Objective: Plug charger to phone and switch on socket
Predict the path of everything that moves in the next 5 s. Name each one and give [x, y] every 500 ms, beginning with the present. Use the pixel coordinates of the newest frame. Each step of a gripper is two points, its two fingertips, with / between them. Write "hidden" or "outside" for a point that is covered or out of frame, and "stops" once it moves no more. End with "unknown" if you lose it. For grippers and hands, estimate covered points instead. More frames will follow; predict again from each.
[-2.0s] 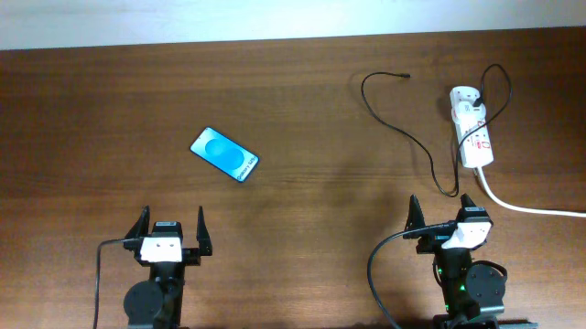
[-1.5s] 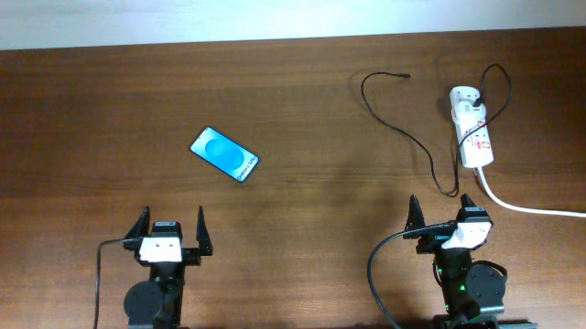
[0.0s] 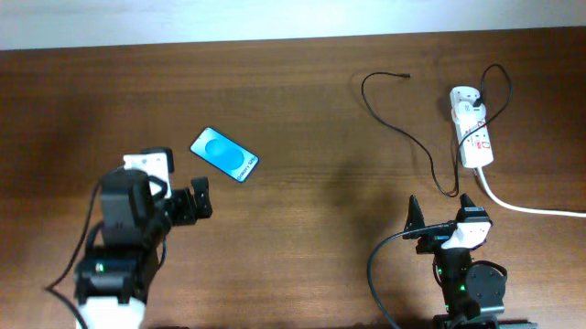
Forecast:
blue-screen smartphone: [224, 154] [224, 154] [224, 154] [224, 154] [224, 154] [224, 155] [223, 157] [228, 159] [236, 172] [256, 175] [275, 173]
robot's left gripper: [155, 189]/[203, 183] [158, 179]/[204, 167] [185, 153]/[225, 133] [206, 157]/[236, 131] [211, 167]/[237, 140] [208, 165]/[238, 149] [209, 164]/[237, 153] [212, 172]/[240, 161] [225, 184]/[254, 170] [245, 194]/[275, 183] [260, 183]/[290, 169]

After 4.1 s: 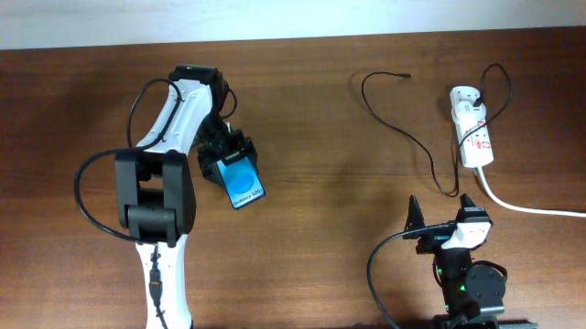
blue-screen smartphone: [237, 176] [260, 175] [278, 172] [283, 169] [286, 167] [282, 164] [277, 162] [276, 160] [271, 148] [280, 138] [291, 138]
robot's left gripper: [226, 187]/[255, 173] [248, 192]/[278, 180] [263, 183]/[292, 168] [274, 178]/[300, 158] [276, 177]/[302, 157] [268, 169]/[295, 154] [266, 167]/[293, 153] [266, 164]/[293, 150] [262, 160]/[287, 142] [278, 145]/[297, 119] [290, 151]/[311, 127]
robot's right gripper: [413, 197]/[461, 196] [413, 197]/[461, 196] [413, 197]/[461, 196] [413, 197]/[461, 196] [413, 197]/[461, 196] [413, 197]/[461, 196] [413, 197]/[461, 196] [398, 199]/[439, 189] [375, 160]/[399, 171] [289, 141]/[318, 155] [292, 139]/[301, 142]

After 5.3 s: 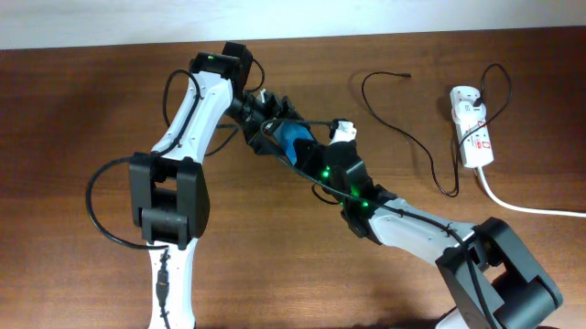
blue-screen smartphone: [294, 140] [316, 142] [321, 145] [301, 150] [280, 155] [274, 152] [271, 147] [269, 142] [249, 136] [243, 135] [233, 133]
black charger cable: [430, 146] [430, 146] [430, 146] [430, 146] [430, 146] [430, 146] [430, 146] [430, 146] [434, 154] [425, 163] [425, 167]
robot's left gripper: [287, 151]/[309, 127] [116, 92]/[138, 70] [192, 151]/[201, 124] [259, 167]/[260, 132] [273, 158]/[273, 150] [264, 151]/[264, 151] [258, 144]/[258, 144] [265, 139]/[265, 139] [241, 129]/[241, 129] [248, 133]/[248, 132] [233, 129]/[233, 129]
robot's right gripper: [297, 142]/[298, 142] [321, 128]/[321, 129] [336, 140]/[336, 140] [278, 161]/[279, 161] [280, 159]/[280, 160] [282, 155]/[293, 180] [389, 81]/[418, 114] [389, 64]/[393, 85] [365, 131]/[366, 132] [314, 153]/[345, 153] [328, 151]/[337, 153]

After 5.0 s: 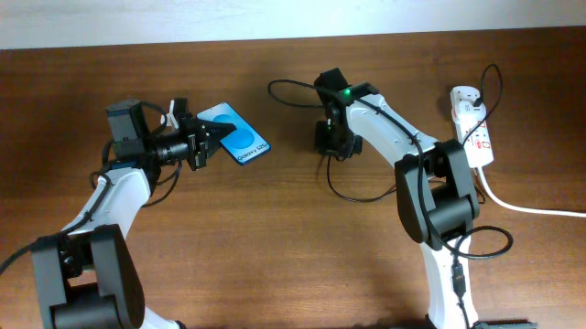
blue-screen smartphone: [233, 133] [239, 125] [258, 112] [264, 113] [269, 118] [269, 119] [267, 119] [263, 118] [266, 120] [266, 120] [270, 120]
black charger cable: [425, 166] [420, 169] [410, 171] [407, 172] stops
robot's left gripper: [233, 129]/[233, 129] [229, 103]/[229, 103] [262, 104]/[262, 103] [271, 107]/[271, 107] [271, 112]/[271, 112] [271, 113]/[271, 113] [260, 110]/[260, 110] [264, 112]/[264, 112] [268, 114]/[268, 114] [268, 114]/[268, 114] [272, 116]/[272, 116]
robot's right gripper: [326, 152]/[336, 153] [331, 165]/[331, 165] [291, 178]/[291, 178] [284, 179]/[285, 179] [288, 190]/[288, 190] [286, 187]/[286, 187] [284, 186]/[284, 186] [282, 187]/[282, 187] [283, 185]/[283, 185] [283, 185]/[283, 185] [282, 176]/[285, 175]

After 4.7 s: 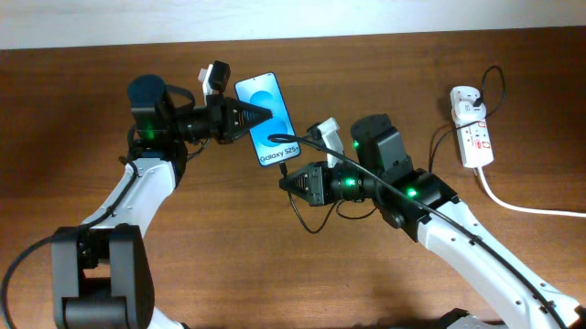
blue-screen smartphone: [267, 120] [273, 121] [271, 115] [293, 117] [315, 141] [306, 165] [305, 174] stops
black charger cable: [403, 174] [405, 174] [406, 175] [413, 177] [416, 185] [411, 190] stops
robot's left gripper: [270, 114]/[270, 114] [275, 116]/[275, 115] [276, 112]/[276, 112] [289, 118]/[289, 118] [344, 127]/[344, 127] [305, 164]/[306, 164] [297, 174]/[314, 168] [240, 157]/[279, 160] [73, 182]/[149, 177] [43, 258]/[124, 249] [15, 308]/[102, 294]
robot's right gripper: [282, 183]/[283, 183] [283, 178]/[300, 170] [291, 173]/[291, 173] [281, 193]/[306, 180] [476, 200]/[538, 189] [367, 148]/[427, 147] [370, 140]/[431, 142] [446, 127]/[476, 149] [492, 142]/[493, 142] [482, 120]/[482, 120] [479, 122]/[479, 122]

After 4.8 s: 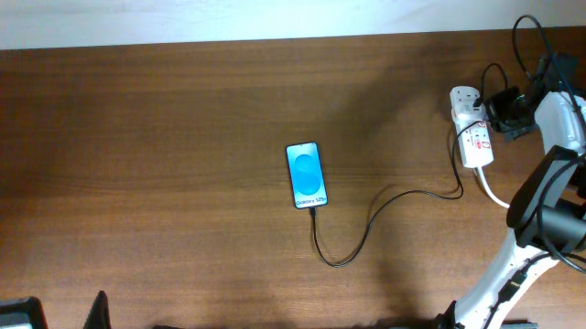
robot's left gripper: [16, 306]/[103, 292] [13, 312]/[100, 297] outside outside [100, 225]/[164, 221] [145, 210]/[193, 204] [138, 215]/[186, 206] stops
robot's right gripper: [484, 118]/[485, 118] [487, 124]/[487, 124] [571, 17]/[571, 17] outside outside outside outside outside [519, 259]/outside [429, 188]/[478, 188] [426, 193]/[470, 198]

